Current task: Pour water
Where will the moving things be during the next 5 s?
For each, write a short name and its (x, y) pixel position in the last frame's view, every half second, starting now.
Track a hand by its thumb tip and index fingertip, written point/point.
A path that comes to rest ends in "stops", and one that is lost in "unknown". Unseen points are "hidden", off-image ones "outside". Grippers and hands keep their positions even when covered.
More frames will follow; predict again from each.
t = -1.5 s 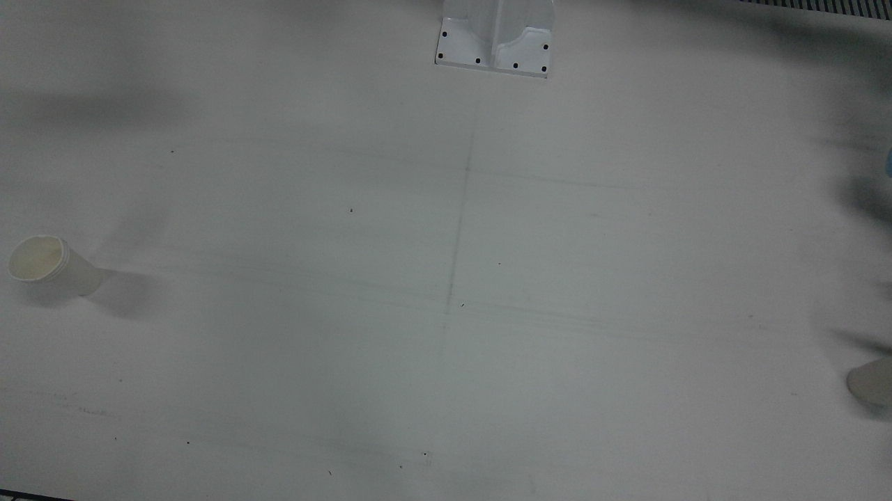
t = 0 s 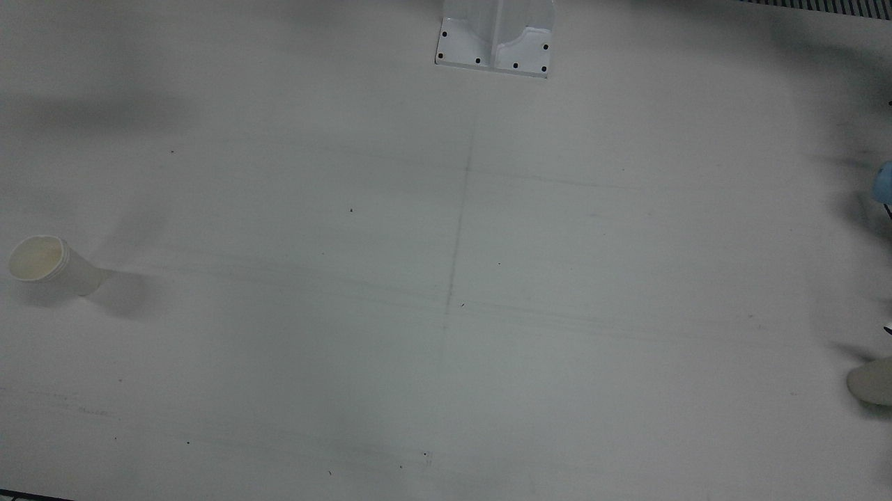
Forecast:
right robot hand: (884, 327)/(891, 438) (868, 328)/(891, 439) (853, 328)/(891, 440) (846, 339)/(877, 428) (846, 354)/(877, 409) (851, 361)/(880, 408) (856, 369)/(884, 407) (863, 371)/(887, 405) (870, 369)/(889, 403) (877, 367)/(891, 401) outside

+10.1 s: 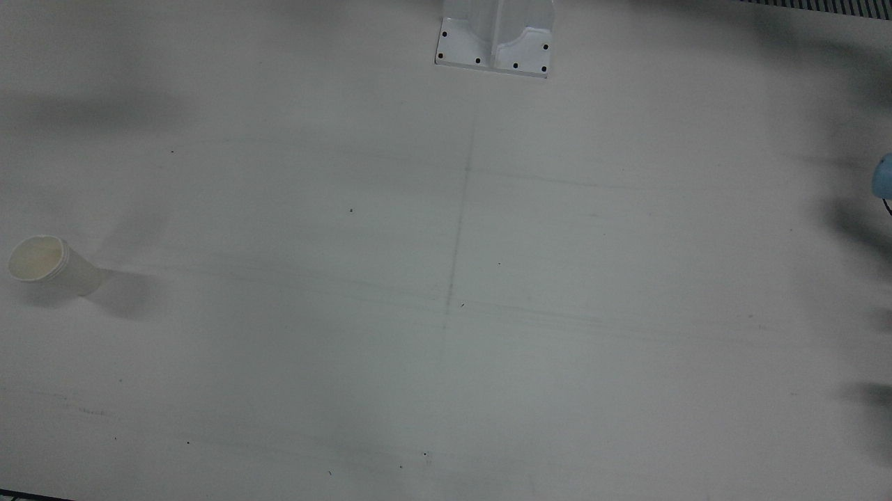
left robot hand: outside outside outside outside outside outside (38, 229)/(0, 307) (63, 230)/(0, 309) (108, 230)/(0, 313) stops

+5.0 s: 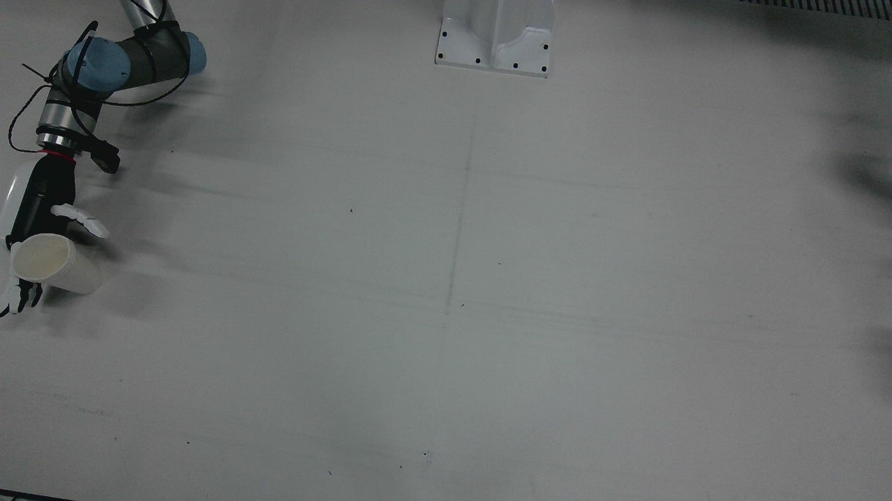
white paper cup: (56, 263) (62, 244) (56, 236) (43, 235) (26, 227) (21, 219) (33, 212) (56, 204) (154, 185) (251, 165) (336, 148)
beige cup: hidden hidden hidden hidden hidden (777, 308) (637, 286) (512, 263) (494, 243) (477, 222) (462, 204)
left robot hand: (107, 235)/(14, 310) (104, 236)/(52, 274) (96, 237)/(56, 262) (83, 238)/(39, 264) (63, 230)/(15, 256) (59, 222)/(7, 248) (80, 217)/(24, 243) (108, 209)/(51, 236) (187, 181)/(150, 218) (267, 152)/(249, 200) (335, 127)/(337, 186)
right robot hand: outside outside outside outside outside (738, 281)/(737, 322) (608, 257)/(601, 296) (491, 234)/(479, 270) (475, 213)/(460, 249) (458, 192)/(441, 228) (443, 174)/(425, 210)

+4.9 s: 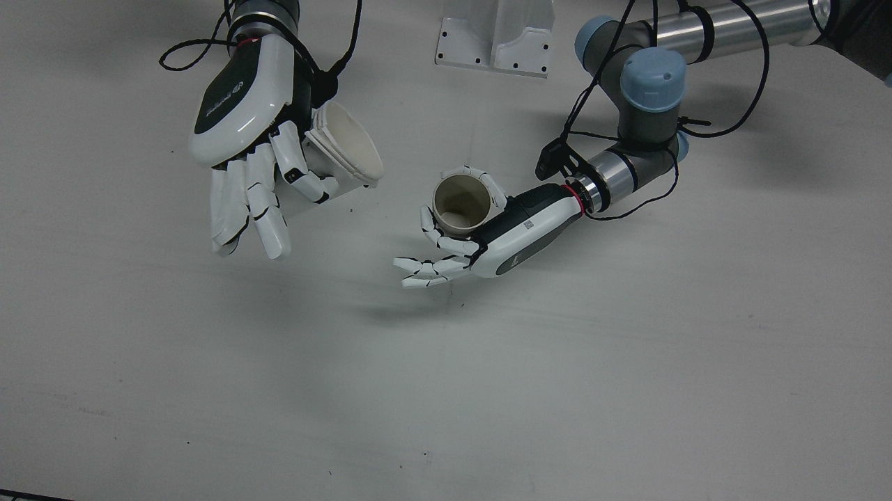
white paper cup: (334, 149) (347, 146) (290, 148) (192, 153) (102, 157) (80, 151) (76, 145) stops
beige cup: (461, 205) (463, 204) (490, 214) (532, 230) (580, 249) (679, 288) (801, 317) (881, 335) hidden hidden hidden
left robot hand: (334, 127)/(334, 185) (341, 126)/(355, 189) (298, 137)/(297, 189) (226, 155)/(193, 187) (159, 170)/(97, 184) (138, 158)/(79, 174) (128, 150)/(79, 168) (121, 145)/(78, 164) stops
right robot hand: (443, 174)/(425, 210) (443, 173)/(425, 208) (467, 183)/(450, 219) (504, 199)/(490, 237) (547, 219)/(535, 258) (639, 258)/(636, 299) (764, 290)/(772, 336) (845, 310)/(861, 360) outside outside outside

